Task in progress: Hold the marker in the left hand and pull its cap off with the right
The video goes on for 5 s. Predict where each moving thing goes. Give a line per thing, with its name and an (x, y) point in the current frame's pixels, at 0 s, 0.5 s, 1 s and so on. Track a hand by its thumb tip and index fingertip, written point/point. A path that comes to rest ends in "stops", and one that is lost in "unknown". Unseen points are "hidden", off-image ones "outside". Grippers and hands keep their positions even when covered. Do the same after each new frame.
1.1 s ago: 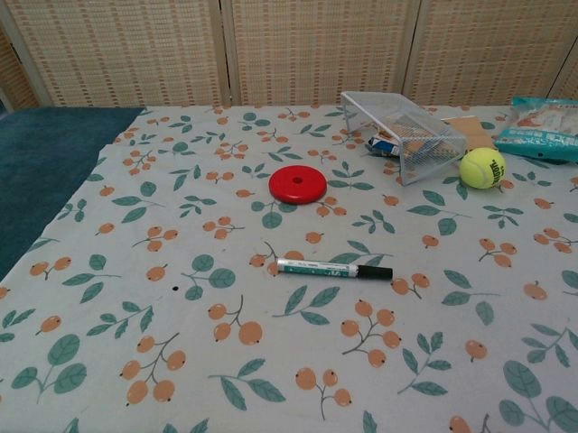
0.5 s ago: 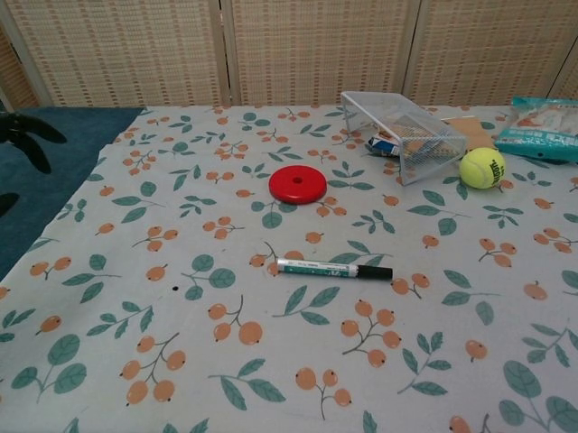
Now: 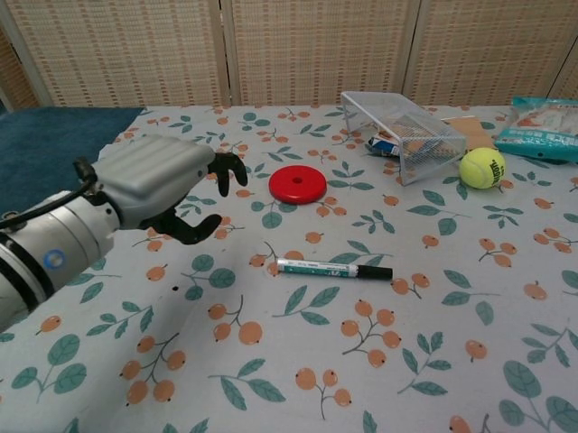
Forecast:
green and white marker: (321, 268) (321, 268) (321, 268) (321, 268) (322, 269) (320, 258) (314, 221) (318, 208) (321, 211) (331, 216) (338, 218)
black marker cap: (375, 272) (375, 272) (375, 272) (375, 273) (376, 274) (375, 259) (372, 215) (380, 199) (384, 202) (395, 207) (402, 209)
left robot hand: (218, 218)/(244, 183) (279, 249)/(302, 220) (297, 270)/(317, 245) (291, 274)/(305, 257) (295, 278)/(307, 261) (295, 267)/(305, 250) (287, 235)/(297, 216) (290, 224)/(300, 202) (294, 226)/(303, 205) (303, 233)/(312, 212) (309, 234)/(319, 214)
right robot hand: outside outside outside outside outside outside outside (461, 214)/(455, 180) (431, 213)/(425, 183) (424, 218)/(418, 191) (407, 221)/(406, 198)

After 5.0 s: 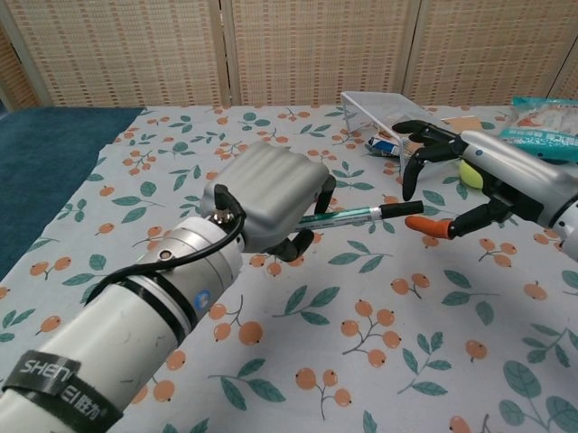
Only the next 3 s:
green and white marker: (338, 218) (338, 213) (335, 204) (311, 208) (263, 230) (243, 237) (244, 231)
black marker cap: (402, 209) (402, 205) (408, 196) (432, 204) (439, 240) (414, 258) (408, 255)
left robot hand: (309, 234)/(319, 214) (309, 227)/(318, 208) (306, 219)/(317, 198) (282, 223)/(294, 203) (235, 244)/(247, 225) (213, 253)/(235, 218) (98, 214)/(128, 156)
right robot hand: (407, 221)/(406, 198) (404, 215)/(409, 196) (409, 207)/(416, 188) (432, 216)/(439, 198) (446, 243)/(441, 224) (443, 246)/(417, 198) outside

